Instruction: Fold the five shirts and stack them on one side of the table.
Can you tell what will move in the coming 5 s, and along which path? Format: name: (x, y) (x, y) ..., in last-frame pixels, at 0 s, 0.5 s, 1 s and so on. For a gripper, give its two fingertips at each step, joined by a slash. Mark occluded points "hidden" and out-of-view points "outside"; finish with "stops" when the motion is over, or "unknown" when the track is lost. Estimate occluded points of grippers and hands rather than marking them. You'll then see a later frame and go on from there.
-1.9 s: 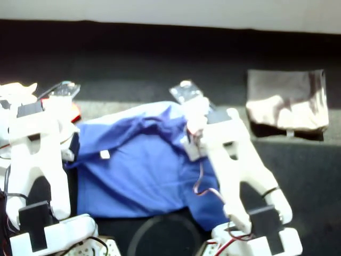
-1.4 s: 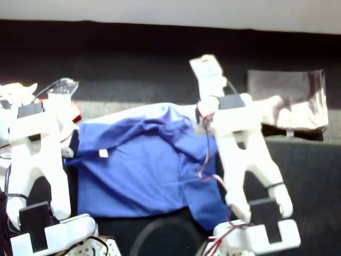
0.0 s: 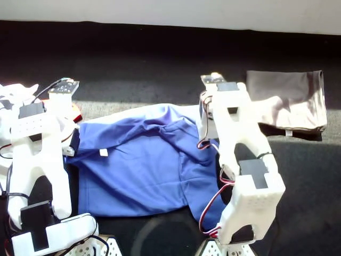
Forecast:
blue T-shirt: (147, 163) (148, 162) (150, 160) (150, 159) (151, 159) (153, 152) (154, 135) (152, 118) (154, 104) (155, 105) (155, 101)
left gripper: (66, 145)/(71, 146) (67, 144)/(71, 145) (69, 143)/(72, 144) (70, 142)/(73, 143) (70, 142)/(73, 143) (71, 138)/(74, 139) (63, 114)/(67, 115) (41, 84)/(44, 86) (15, 77)/(18, 81) (0, 80)/(1, 84) (0, 88)/(0, 91)
right gripper: (209, 142)/(226, 138) (211, 141)/(221, 139) (215, 134)/(224, 131) (215, 131)/(224, 129) (219, 121)/(225, 120) (227, 93)/(231, 92) (239, 38)/(244, 37) (258, 4)/(264, 3) (285, 2)/(293, 1) (306, 0)/(314, 0) (303, 0)/(311, 0)

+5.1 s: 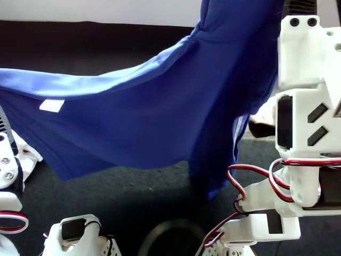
blue T-shirt: (156, 99) (170, 102) (159, 101) (151, 96) (155, 97) (172, 127) (143, 105) (137, 94) (138, 100) (142, 110) (147, 119)
left gripper: (0, 89)/(0, 92) (0, 98)/(0, 101) (0, 89)/(0, 93) (0, 85)/(0, 88) (0, 95)/(0, 98) (0, 120)/(0, 123) (5, 72)/(6, 74) (30, 43)/(34, 44) (39, 53)/(44, 54) (47, 76)/(51, 77) (56, 100)/(60, 101)
right gripper: (301, 0)/(309, 0) (340, 0)/(340, 0) (318, 0)/(323, 0) (307, 0)/(315, 0) (320, 4)/(326, 4) (332, 17)/(334, 16) (289, 1)/(297, 1) (242, 8)/(247, 7) (220, 31)/(225, 30) (213, 55)/(218, 54) (220, 74)/(224, 73)

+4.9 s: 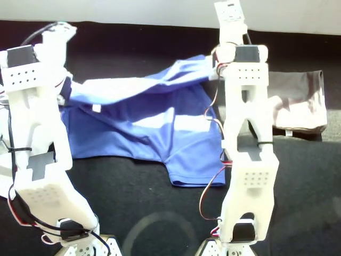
blue T-shirt: (147, 117) (148, 124) (147, 128) (146, 130) (145, 132) (145, 132) (147, 128) (150, 122) (151, 119) stops
left gripper: (55, 98)/(59, 99) (58, 110)/(61, 111) (55, 127)/(59, 129) (53, 131)/(61, 133) (38, 124)/(54, 130) (64, 109)/(80, 113) (65, 112)/(76, 115) (68, 106)/(76, 109) (72, 110)/(80, 112) (74, 116)/(83, 119) (74, 116)/(83, 119)
right gripper: (218, 71)/(223, 70) (224, 89)/(229, 87) (226, 136)/(231, 135) (223, 163)/(229, 161) (223, 146)/(239, 139) (208, 110)/(226, 104) (216, 104)/(229, 100) (227, 95)/(236, 93) (216, 91)/(225, 90) (199, 94)/(207, 92) (191, 101)/(199, 98)

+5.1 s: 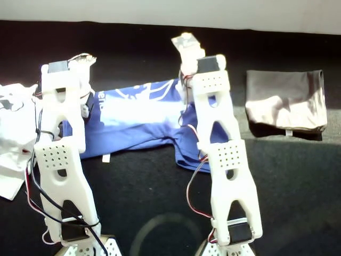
left gripper: (74, 116)/(83, 119) (74, 116)/(83, 119) (74, 116)/(83, 119) (74, 116)/(83, 119) (74, 116)/(83, 119) (74, 116)/(83, 119) (74, 116)/(83, 119) (74, 116)/(83, 119) (74, 130)/(83, 133) (71, 146)/(80, 149) (62, 132)/(70, 134)
right gripper: (191, 103)/(199, 100) (212, 97)/(220, 95) (197, 100)/(205, 98) (193, 101)/(202, 99) (192, 110)/(201, 108) (211, 102)/(219, 100) (225, 100)/(234, 98) (232, 91)/(241, 89) (205, 114)/(214, 111) (198, 153)/(208, 149) (194, 159)/(203, 155)

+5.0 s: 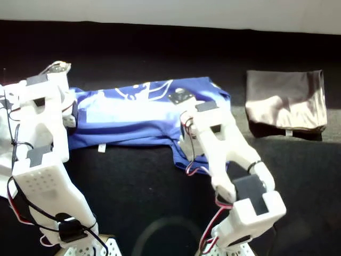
blue T-shirt: (150, 119) (150, 119) (150, 119) (150, 121) (150, 122) (150, 122) (151, 120) (155, 112) (161, 109) stops
left gripper: (62, 132)/(70, 134) (63, 132)/(71, 134) (63, 132)/(72, 134) (63, 132)/(72, 134) (61, 125)/(69, 127) (59, 107)/(68, 108) (77, 110)/(86, 111) (82, 99)/(91, 101) (84, 95)/(93, 97) (82, 99)/(91, 101) (88, 117)/(97, 119)
right gripper: (194, 159)/(203, 155) (193, 156)/(203, 152) (193, 153)/(202, 149) (190, 164)/(199, 159) (188, 160)/(197, 155) (203, 119)/(214, 114) (210, 105)/(220, 101) (218, 98)/(228, 94) (229, 87)/(238, 84) (233, 82)/(242, 79) (220, 126)/(234, 119)

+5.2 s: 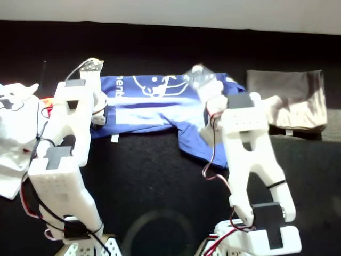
blue T-shirt: (163, 108) (163, 108) (163, 108) (161, 105) (159, 102) stops
white printed shirt: (26, 139) (26, 139) (26, 139) (26, 139) (26, 139) (26, 139) (26, 139) (19, 138) (7, 136) stops
red shirt: (45, 125) (45, 125) (45, 125) (45, 125) (45, 125) hidden hidden (35, 124) (18, 124) (23, 128) (23, 128)
left gripper: (90, 124)/(99, 126) (90, 124)/(99, 126) (90, 124)/(99, 126) (90, 124)/(99, 126) (88, 122)/(97, 124) (84, 117)/(93, 119) (79, 112)/(88, 114) (29, 119)/(38, 118) (8, 113)/(17, 110) (46, 102)/(57, 100) (75, 106)/(87, 103)
right gripper: (215, 144)/(231, 134) (209, 164)/(223, 156) (213, 155)/(219, 151) (219, 130)/(224, 127) (218, 104)/(223, 100) (218, 93)/(224, 90) (217, 83)/(225, 80) (221, 72)/(239, 68) (225, 84)/(246, 80) (225, 127)/(246, 122) (223, 139)/(245, 133)

